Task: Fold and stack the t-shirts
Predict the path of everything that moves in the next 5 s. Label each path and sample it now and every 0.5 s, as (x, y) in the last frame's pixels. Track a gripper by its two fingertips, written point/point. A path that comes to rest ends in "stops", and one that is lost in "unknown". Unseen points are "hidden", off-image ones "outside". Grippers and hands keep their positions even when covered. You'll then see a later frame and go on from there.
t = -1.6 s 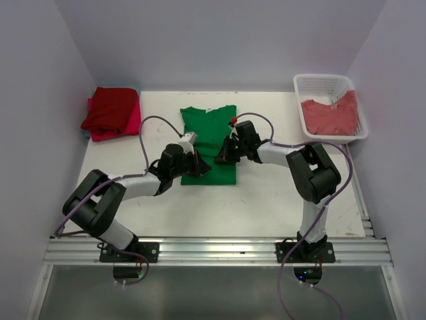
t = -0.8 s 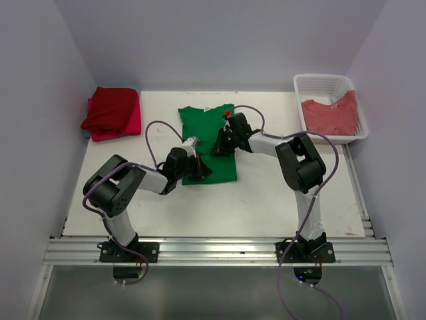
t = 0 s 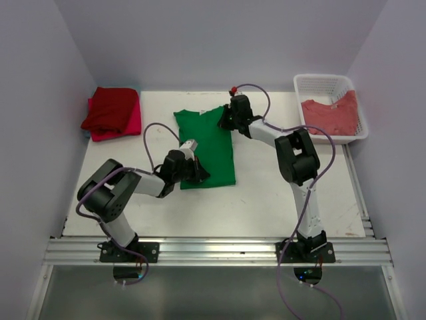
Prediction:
green t-shirt: (206, 148) (206, 148) (205, 148) (205, 148) (206, 150) (209, 159) (211, 170) (206, 169) (206, 149) (206, 135) (205, 132)
robot's left gripper: (209, 174)/(209, 174) (188, 135)/(205, 135) (172, 185)/(189, 185) (178, 188)/(194, 189) (188, 188)/(190, 188) (189, 198)/(189, 198) (184, 183)/(184, 183) (177, 159)/(177, 159) (179, 133)/(179, 133) (183, 115)/(183, 115) (187, 107)/(187, 107)
robot's right gripper: (218, 124)/(218, 124) (225, 114)/(236, 114) (238, 168)/(250, 169) (231, 184)/(240, 186) (231, 185)/(231, 185) (235, 194)/(235, 194) (241, 184)/(241, 184) (225, 147)/(225, 147) (221, 117)/(221, 117) (224, 119)/(224, 119) (227, 121)/(227, 121)

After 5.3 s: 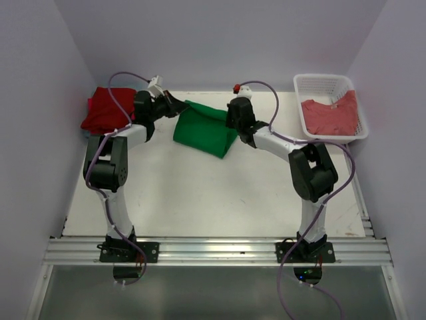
green t-shirt: (206, 129) (210, 127) (212, 129) (219, 143) (219, 154) (214, 137) (216, 134) (216, 133) (217, 133) (226, 139) (226, 181)
robot's left gripper: (188, 105)/(188, 105) (200, 97)/(200, 97) (205, 107)/(205, 107) (205, 133)/(205, 133) (196, 152)/(197, 152) (201, 115)/(202, 115) (190, 118)/(201, 114) (191, 111)/(201, 109) (201, 129)/(207, 125) (207, 155)/(212, 151) (203, 163)/(211, 164)
robot's right gripper: (230, 117)/(230, 117) (230, 115)/(230, 115) (229, 120)/(229, 120) (229, 128)/(229, 128) (234, 136)/(234, 136) (231, 118)/(231, 118) (224, 128)/(243, 127) (220, 116)/(220, 116) (221, 126)/(221, 126) (226, 130)/(226, 130) (222, 170)/(222, 170)

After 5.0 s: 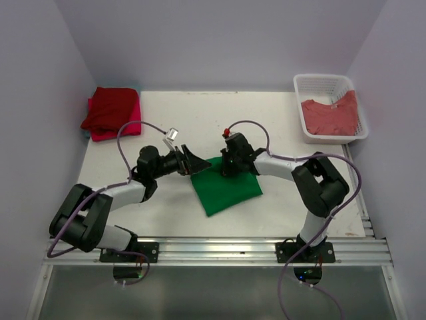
green t-shirt: (226, 185) (226, 191) (228, 189) (232, 187) (230, 184) (229, 183) (229, 183) (227, 182) (222, 179) (221, 177) (224, 176)
robot's left gripper: (202, 163)/(211, 164) (211, 165)/(219, 166) (212, 184)/(220, 183) (215, 182)/(223, 181) (210, 175)/(220, 176) (195, 163)/(210, 164) (185, 191)/(202, 188) (192, 200)/(208, 195) (199, 198)/(214, 192) (200, 190)/(215, 183) (208, 179)/(217, 174)
robot's right gripper: (222, 172)/(222, 172) (218, 162)/(218, 162) (232, 157)/(232, 157) (237, 160)/(237, 160) (235, 153)/(235, 153) (240, 141)/(240, 141) (238, 175)/(238, 175) (237, 182)/(237, 182) (227, 177)/(227, 177) (225, 177)/(225, 177) (227, 179)/(227, 179)

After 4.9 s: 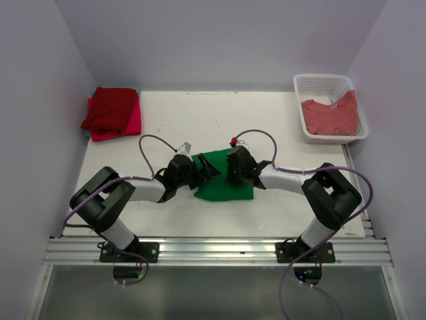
green t-shirt: (224, 176) (224, 177) (214, 172) (184, 134) (132, 89) (112, 97) (113, 110) stops
robot's left gripper: (206, 180)/(220, 173) (215, 180)/(216, 180) (210, 172)/(211, 171) (182, 142)/(183, 142) (127, 68)/(128, 67) (116, 107)/(116, 106) (114, 120)/(114, 119) (101, 106)/(107, 90) (119, 109)/(119, 109) (119, 100)/(125, 89) (167, 89)/(186, 95)
robot's right gripper: (227, 179)/(227, 179) (227, 179)/(227, 179) (224, 162)/(235, 160) (239, 159)/(252, 157) (240, 168)/(252, 166) (239, 170)/(250, 168) (239, 173)/(251, 171) (237, 176)/(249, 174) (245, 175)/(245, 175) (244, 168)/(261, 166) (253, 149)/(279, 147)

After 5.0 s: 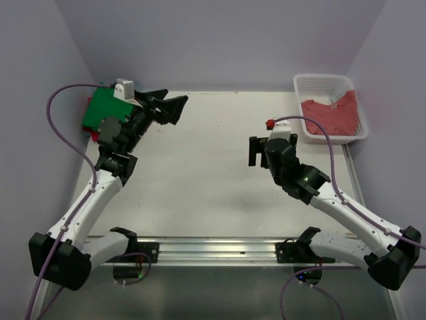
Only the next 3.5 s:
robot's left gripper: (167, 89)/(186, 95) (194, 117)/(215, 127) (189, 134)/(210, 143) (191, 141)/(211, 150) (193, 147)/(213, 155) (191, 147)/(211, 155) (187, 143)/(207, 149) (187, 139)/(207, 145)
robot's right gripper: (253, 149)/(279, 147) (314, 111)/(337, 121) (326, 131)/(343, 143) (321, 123)/(338, 136) (318, 104)/(334, 117) (308, 109)/(327, 120) (252, 121)/(273, 123) (244, 127)/(264, 126)

